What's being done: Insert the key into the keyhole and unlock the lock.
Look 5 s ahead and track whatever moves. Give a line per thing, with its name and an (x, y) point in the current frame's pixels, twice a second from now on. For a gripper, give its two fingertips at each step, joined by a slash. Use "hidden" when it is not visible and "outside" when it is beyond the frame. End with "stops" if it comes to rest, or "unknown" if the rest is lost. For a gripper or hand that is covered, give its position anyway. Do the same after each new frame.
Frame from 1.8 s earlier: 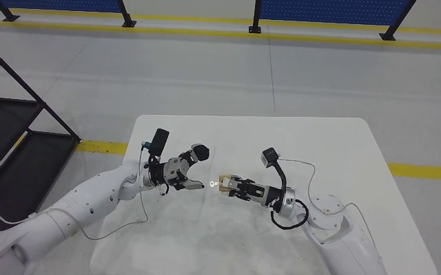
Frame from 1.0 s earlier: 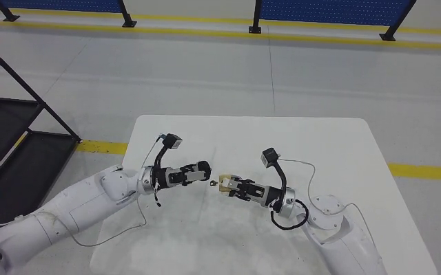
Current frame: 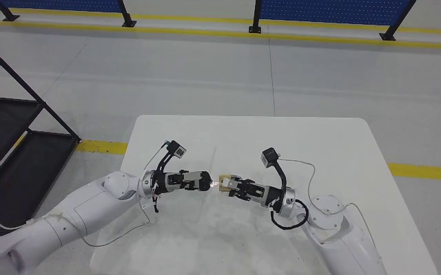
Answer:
left gripper: (210, 182)/(204, 175) (211, 181)/(209, 179) (212, 181)/(212, 181) (212, 181)/(214, 181) (213, 181)/(216, 181) stops

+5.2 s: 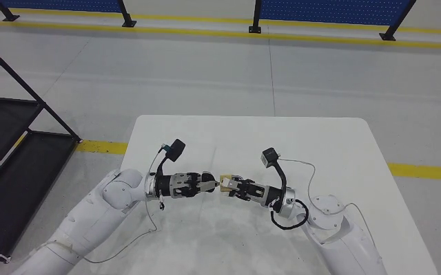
left gripper: (217, 183)/(218, 184) (218, 183)/(218, 184) (218, 183)/(218, 184) (218, 183)/(218, 184) (218, 183)/(218, 184) (218, 183)/(218, 185) (218, 184)/(218, 185) (218, 184)/(218, 186) (200, 168)/(207, 192) (183, 154)/(196, 194) (180, 153)/(194, 192)

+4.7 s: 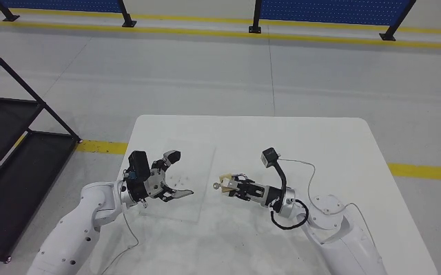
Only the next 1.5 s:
brass padlock: (232, 183) (237, 186) (243, 188) (248, 191)
silver key: (220, 185) (226, 188) (232, 190) (238, 193)
right gripper: (223, 181)/(223, 184) (229, 184)/(229, 187) (235, 186)/(236, 189) (240, 188)/(242, 192)

